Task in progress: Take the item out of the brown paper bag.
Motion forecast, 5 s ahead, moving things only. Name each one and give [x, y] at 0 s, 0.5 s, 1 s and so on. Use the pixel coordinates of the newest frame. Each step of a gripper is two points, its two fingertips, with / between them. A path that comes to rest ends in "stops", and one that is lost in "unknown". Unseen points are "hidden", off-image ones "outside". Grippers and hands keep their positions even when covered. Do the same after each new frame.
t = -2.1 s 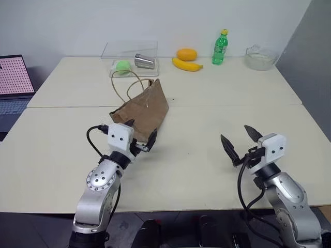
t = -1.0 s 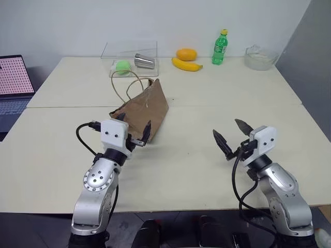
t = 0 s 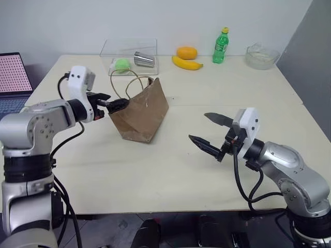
brown paper bag: [142, 110] [142, 110] [142, 110] [145, 107] [160, 102] [166, 106] [173, 111] [174, 111] [172, 110] [170, 109] [173, 108]
left gripper: [111, 96]/[129, 102] [125, 99]/[137, 103] [134, 100]/[140, 103] [140, 97]/[142, 98] [156, 89]/[158, 92] [165, 92]/[165, 98] [174, 95]/[172, 105] [167, 81]/[168, 102] [154, 92]/[157, 111] [147, 119]/[150, 134] [159, 137]/[160, 139]
right gripper: [188, 135]/[204, 114] [186, 138]/[200, 113] [186, 140]/[199, 114] [186, 140]/[201, 115] [187, 138]/[206, 115] [187, 138]/[208, 117] [187, 138]/[210, 118] [185, 139]/[208, 118] [184, 139]/[205, 117] stops

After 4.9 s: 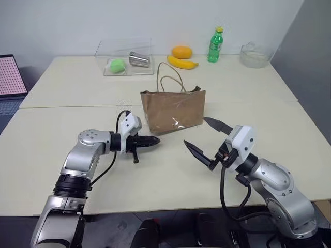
brown paper bag: [173, 109] [173, 104] [173, 105] [174, 106] [176, 106] [176, 106] [174, 106] [173, 106] [173, 117] [179, 128] [184, 138]
left gripper: [159, 139]/[160, 141] [156, 128]/[157, 130] [148, 128]/[149, 129] [136, 123]/[137, 125] [136, 115]/[142, 120] [148, 116]/[157, 125] [152, 119]/[154, 121] [152, 120]/[154, 122] [149, 138]/[151, 140] [156, 135]/[159, 150] [163, 132]/[167, 159]
right gripper: [183, 140]/[203, 118] [184, 141]/[203, 118] [184, 141]/[203, 119] [184, 141]/[203, 119] [188, 132]/[209, 111] [193, 106]/[212, 88] [192, 70]/[203, 53] [190, 88]/[194, 83] [187, 110]/[189, 107] [194, 133]/[196, 122] [201, 157]/[203, 137]

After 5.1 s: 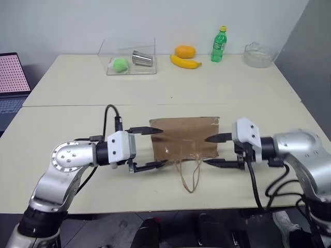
left gripper: [164, 131]/[168, 161] [181, 142]/[176, 173] [185, 148]/[176, 173] [190, 153]/[183, 170] [191, 153]/[188, 159] [189, 150]/[187, 155] [179, 155]/[173, 168] [191, 161]/[184, 177] [192, 164]/[185, 179] [194, 166]/[187, 181] [194, 167]/[186, 182]
right gripper: [203, 161]/[204, 141] [207, 181]/[216, 157] [209, 182]/[220, 160] [209, 182]/[220, 160] [207, 190]/[217, 167] [199, 202]/[209, 176] [196, 209]/[205, 183] [200, 204]/[209, 180] [200, 202]/[210, 178] [200, 200]/[210, 176] [200, 195]/[210, 171]

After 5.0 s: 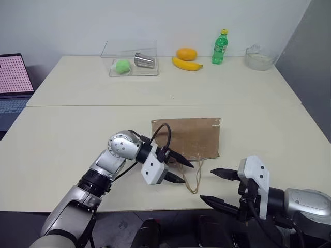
brown paper bag: [186, 141] [186, 141] [186, 141] [186, 139] [186, 137] [186, 137] [186, 133] [185, 127] [185, 126] [185, 129] [185, 130]
left gripper: [194, 167]/[186, 182] [195, 168]/[186, 182] [198, 170]/[189, 182] [201, 164]/[200, 166] [205, 148]/[203, 150] [204, 145]/[203, 148] [203, 124]/[202, 126] [200, 83]/[200, 85] [198, 81]/[198, 84] [200, 81]/[201, 84] [202, 85]/[202, 88]
right gripper: [200, 195]/[210, 171] [201, 194]/[211, 170] [201, 194]/[211, 170] [198, 200]/[208, 174] [185, 206]/[194, 178] [176, 190]/[181, 175] [179, 182]/[180, 180] [180, 182]/[183, 177] [180, 177]/[191, 155] [181, 165]/[191, 142] [178, 144]/[184, 125]

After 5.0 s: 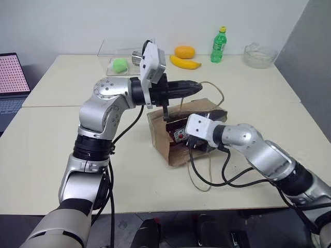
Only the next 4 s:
brown paper bag: [185, 130] [185, 131] [183, 127] [179, 121] [180, 118] [179, 118] [180, 116] [176, 111] [178, 109]
red ketchup bottle: [182, 133] [182, 134] [184, 125] [187, 112] [238, 80] [251, 132] [249, 136] stops
left gripper: [202, 85]/[202, 88] [200, 84]/[201, 86] [195, 81]/[196, 83] [186, 77]/[187, 79] [185, 76]/[186, 78] [187, 76]/[188, 78] [175, 74]/[180, 81] [150, 71]/[163, 88] [131, 77]/[149, 92]
right gripper: [177, 143]/[184, 124] [174, 143]/[179, 126] [177, 137]/[184, 116] [181, 128]/[193, 101] [225, 100]/[247, 75] [246, 141]/[254, 120] [235, 141]/[243, 118] [207, 128]/[224, 107] [198, 128]/[219, 108]

